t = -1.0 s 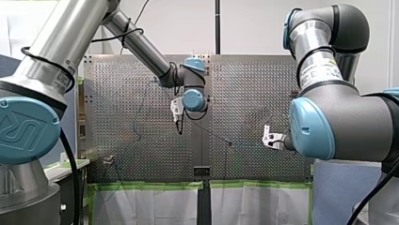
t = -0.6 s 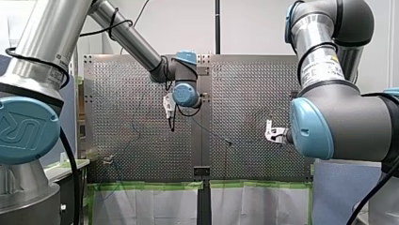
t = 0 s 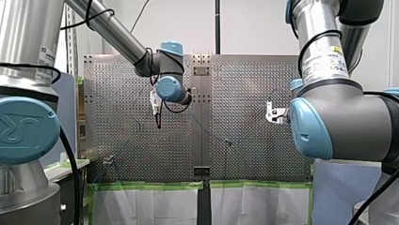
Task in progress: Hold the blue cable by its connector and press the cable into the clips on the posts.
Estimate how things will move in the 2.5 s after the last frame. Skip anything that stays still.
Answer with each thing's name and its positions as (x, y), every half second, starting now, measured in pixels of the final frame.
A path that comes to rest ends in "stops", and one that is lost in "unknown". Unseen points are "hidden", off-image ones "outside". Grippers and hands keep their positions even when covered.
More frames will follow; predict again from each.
robot's left gripper: (188, 97) (181, 94) stops

